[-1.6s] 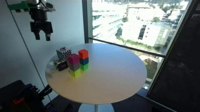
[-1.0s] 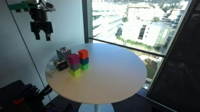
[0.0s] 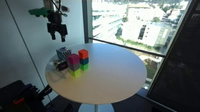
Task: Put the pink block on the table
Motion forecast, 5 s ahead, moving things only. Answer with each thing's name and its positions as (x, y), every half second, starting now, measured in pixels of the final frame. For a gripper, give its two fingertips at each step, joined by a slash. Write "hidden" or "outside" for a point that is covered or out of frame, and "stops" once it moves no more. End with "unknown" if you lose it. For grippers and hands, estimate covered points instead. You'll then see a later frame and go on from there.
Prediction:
gripper: (63, 42)/(55, 40) (71, 42)/(62, 40) (72, 43)/(63, 40) (72, 44)/(64, 42) (75, 49)/(66, 46) (76, 54)/(68, 50) (77, 56)/(69, 52) (77, 57)/(69, 54) (77, 60)/(70, 57) (76, 60)/(72, 58) (78, 59)/(74, 56)

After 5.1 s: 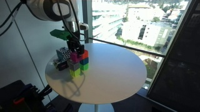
pink block: (76, 57) (79, 60) (81, 61) (81, 62) (81, 63) (83, 65) (84, 69) (85, 72) (85, 74) (86, 76) (86, 77)
gripper: (79, 59)/(75, 56) (83, 62)/(79, 59) (84, 64)/(79, 61) (83, 64)/(78, 62) (84, 64)/(80, 62) (85, 67)/(81, 64) (87, 71)/(82, 68) (87, 75)/(82, 72) (88, 76)/(83, 73) (88, 77)/(83, 74) (89, 79)/(84, 76)

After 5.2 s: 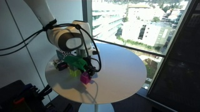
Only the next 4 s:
gripper: (90, 79)/(84, 75) (93, 77)/(84, 72) (95, 73)/(85, 68) (92, 67)/(82, 63) (88, 59)/(77, 56) (81, 48)/(71, 46) (77, 38)/(67, 36) (77, 31)/(67, 28) (78, 25)/(67, 23)

